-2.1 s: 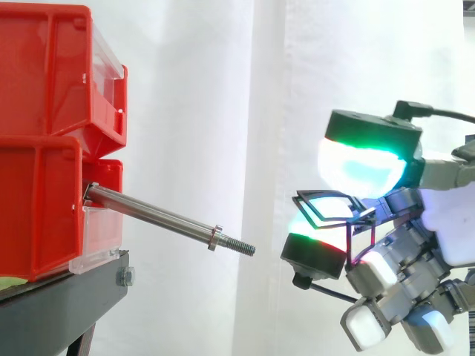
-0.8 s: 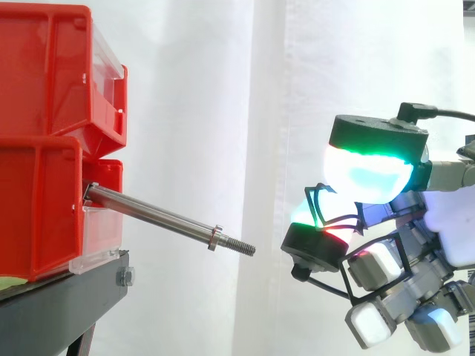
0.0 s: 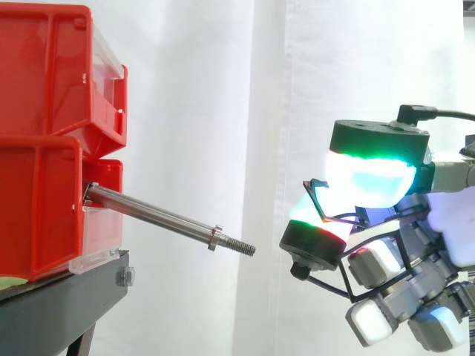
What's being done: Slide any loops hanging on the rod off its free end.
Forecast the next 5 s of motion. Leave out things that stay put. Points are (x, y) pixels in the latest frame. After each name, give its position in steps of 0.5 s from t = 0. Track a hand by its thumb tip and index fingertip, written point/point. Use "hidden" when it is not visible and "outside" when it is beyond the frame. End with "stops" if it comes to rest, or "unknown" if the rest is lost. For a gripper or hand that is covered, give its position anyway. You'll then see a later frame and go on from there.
black square loop: (375, 266) (383, 263) (391, 262) (395, 260) (399, 264) (387, 274) (381, 277) (381, 278) (383, 282) (387, 292) (390, 294)
black square loop: (340, 202) (339, 200) (340, 206) (341, 207) (345, 211) (342, 208) (350, 208) (360, 222) (356, 225) (350, 226) (356, 234)
black square loop: (335, 203) (334, 202) (336, 209) (340, 210) (344, 218) (338, 213) (355, 194) (362, 206) (359, 210) (341, 231) (348, 238)
robot hand with glowing fingertips: (347, 198)/(330, 191) (344, 196)/(330, 191) (342, 199)/(333, 200) (332, 199)/(337, 207) (335, 203)/(342, 213) (349, 203)/(336, 210) (350, 207)/(337, 201) (357, 216)/(336, 200) (354, 217)/(336, 206) (337, 216)/(336, 222) (339, 218)/(340, 224)

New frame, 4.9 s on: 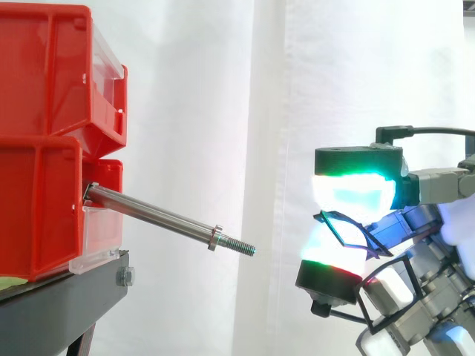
black square loop: (390, 294) (390, 295) (392, 302) (394, 308) (396, 314) hidden hidden hidden hidden hidden hidden
black square loop: (356, 234) (353, 234) (364, 239) (376, 244) (391, 246) (419, 234) (428, 214) (408, 183) (402, 172) (401, 166) (400, 164)
black square loop: (346, 236) (355, 248) (367, 265) (379, 281) (388, 294) hidden hidden hidden hidden hidden hidden
robot hand with glowing fingertips: (338, 217)/(340, 224) (344, 220)/(339, 225) (347, 227)/(341, 231) (351, 233)/(343, 237) (360, 235)/(351, 238) (391, 221)/(380, 221) (402, 199)/(390, 198) (382, 167)/(369, 168) (377, 156)/(363, 158) (374, 150)/(361, 153) (373, 148)/(360, 151)

